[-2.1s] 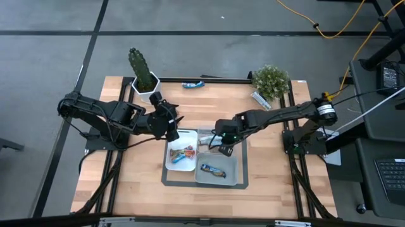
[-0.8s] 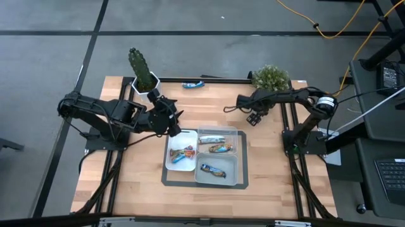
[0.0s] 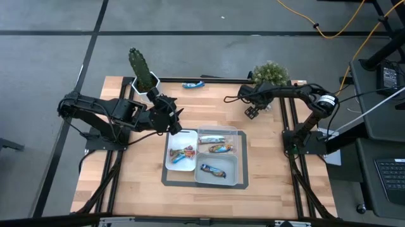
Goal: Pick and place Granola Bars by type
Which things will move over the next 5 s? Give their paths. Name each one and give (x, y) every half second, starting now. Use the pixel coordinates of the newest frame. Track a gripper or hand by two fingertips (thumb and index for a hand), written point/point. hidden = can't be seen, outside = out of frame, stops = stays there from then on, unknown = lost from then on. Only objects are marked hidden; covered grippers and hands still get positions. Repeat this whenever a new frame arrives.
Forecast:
silver-wrapped granola bar: (261, 102) (262, 102) (262, 103) (261, 106) (259, 110) (258, 114) hidden (239, 118) (228, 121) (211, 124) (210, 136)
robot's right gripper: (257, 111)/(265, 103) (257, 109)/(266, 102) (259, 113)/(268, 106) (257, 116)/(264, 110) (259, 120)/(262, 116) (259, 122)/(259, 122) (247, 119)/(247, 119) (242, 128)/(242, 128) (228, 131)/(228, 131) (215, 133)/(215, 133) (220, 141)/(220, 140)

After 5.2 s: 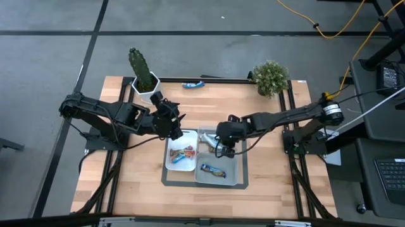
silver and red granola bar: hidden (172, 116) (172, 116) (172, 116) (172, 116) (172, 116) (173, 116) (173, 111) (173, 88) (187, 94) (203, 108)
robot's left gripper: (180, 105)/(185, 114) (171, 98)/(174, 107) (162, 99)/(166, 107) (160, 104)/(162, 112) (166, 102)/(167, 113) (167, 108)/(167, 119) (165, 114)/(166, 123) (164, 120)/(164, 121) (177, 91)/(178, 91) (171, 91)/(172, 92) (203, 112)/(204, 112)
robot's right gripper: (220, 142)/(221, 138) (223, 122)/(226, 113) (225, 103)/(227, 94) (227, 91)/(229, 82) (226, 82)/(229, 73) (226, 82)/(229, 73) (226, 83)/(230, 74) (226, 83)/(230, 75) (228, 87)/(232, 78) stops

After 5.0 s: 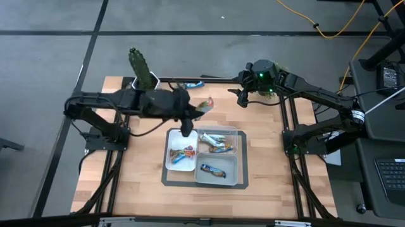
silver and red granola bar: (203, 108) (189, 141) (184, 140) stops
red and blue granola bar: hidden (168, 108) (168, 108) hidden hidden (168, 108) (168, 108) (168, 107) (172, 108) (179, 115) (183, 125)
robot's left gripper: (203, 112)/(204, 112) (186, 144)/(187, 145) (176, 143)/(179, 146) (172, 122)/(177, 129) (168, 97)/(170, 105) (165, 98)/(165, 109) (172, 104)/(169, 114) (169, 109)/(168, 112) (187, 99)/(187, 99) (174, 88)/(174, 88) (193, 133)/(193, 133)

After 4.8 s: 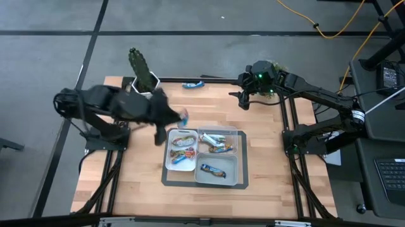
red and blue granola bar: (183, 119) (183, 134) (182, 149) (183, 161) stops
robot's left gripper: (184, 117)/(184, 118) (185, 147)/(185, 147) (174, 151)/(174, 151) (183, 138)/(184, 143) (188, 111)/(190, 117) (188, 93)/(192, 99) (185, 84)/(191, 90) (185, 84)/(191, 90) (185, 85)/(191, 90) (173, 75)/(178, 80) (185, 83)/(188, 90)
robot's right gripper: (229, 93)/(231, 85) (229, 93)/(232, 85) (229, 93)/(232, 85) (226, 96)/(229, 88) (220, 93)/(221, 85) (198, 80)/(199, 68) (196, 88)/(197, 77) (192, 90)/(194, 83) (191, 90)/(194, 84) (195, 95)/(196, 87) (217, 76)/(220, 68)

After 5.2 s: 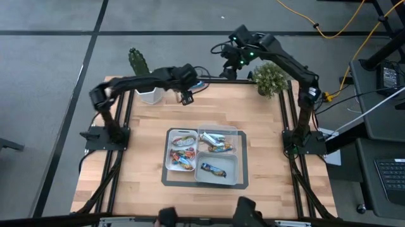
blue-wrapped granola bar: (193, 84) (193, 84) (194, 84) (198, 81) (205, 74) (198, 67) (207, 82) (215, 89) (220, 92) (227, 95) (243, 108)
hand on the left: outside (168, 214)/(163, 201) (169, 208)/(165, 198) (173, 214)/(168, 205) (177, 226)/(173, 217) outside outside outside outside outside outside
robot's left gripper: (187, 85)/(190, 92) (187, 83)/(189, 92) (187, 84)/(188, 92) (188, 89)/(188, 89) (198, 81)/(198, 81) (192, 73)/(192, 73) (201, 93)/(201, 93) (213, 103)/(213, 103) (213, 101)/(213, 102) (209, 103)/(209, 107) (172, 101)/(173, 113)
robot's right gripper: (220, 76)/(224, 67) (224, 83)/(227, 74) (223, 82)/(226, 73) (223, 81)/(226, 72) (231, 81)/(234, 73) (240, 73)/(245, 64) (248, 83)/(247, 69) (228, 94)/(225, 77) (214, 103)/(211, 88) (216, 95)/(215, 93) (242, 115)/(241, 113)

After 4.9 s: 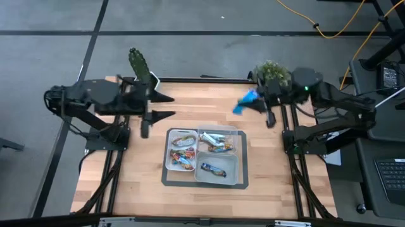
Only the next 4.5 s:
blue-wrapped granola bar: (246, 102) (230, 135) (223, 160) (216, 168) stops
robot's left gripper: (176, 100)/(177, 111) (174, 107)/(175, 118) (181, 113)/(182, 124) (181, 113)/(182, 124) (181, 118)/(181, 129) (159, 94)/(159, 104) (150, 108)/(150, 115) (160, 123)/(159, 130) (163, 128)/(162, 136) (163, 128)/(162, 136)
robot's right gripper: (237, 103)/(237, 101) (229, 138)/(229, 136) (223, 161)/(223, 160) (223, 166)/(223, 157) (240, 130)/(245, 117) (256, 118)/(259, 105) (254, 123)/(256, 109) (253, 126)/(255, 112) (250, 126)/(252, 111) (279, 132)/(275, 118)

